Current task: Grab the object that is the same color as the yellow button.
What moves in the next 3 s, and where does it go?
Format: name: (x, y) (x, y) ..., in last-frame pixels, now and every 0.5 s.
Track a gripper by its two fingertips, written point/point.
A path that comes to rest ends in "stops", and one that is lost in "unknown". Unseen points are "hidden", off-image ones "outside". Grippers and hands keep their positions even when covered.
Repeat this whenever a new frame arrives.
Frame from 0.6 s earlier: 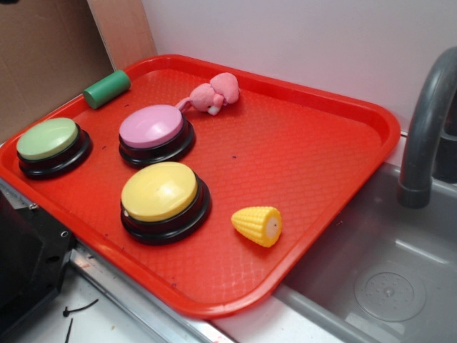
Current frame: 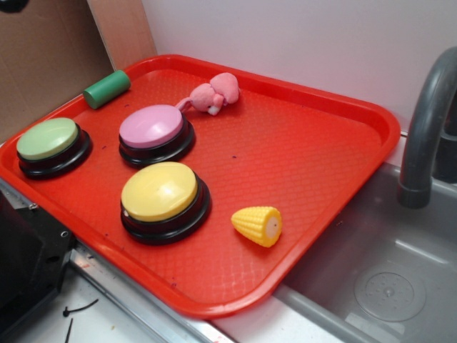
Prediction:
robot's right gripper: (7, 1)/(31, 21) (107, 17)/(97, 57) (208, 74)/(165, 121) (246, 153)/(196, 200) (255, 202)/(227, 258) (272, 223)/(248, 268) (262, 204)/(245, 239)

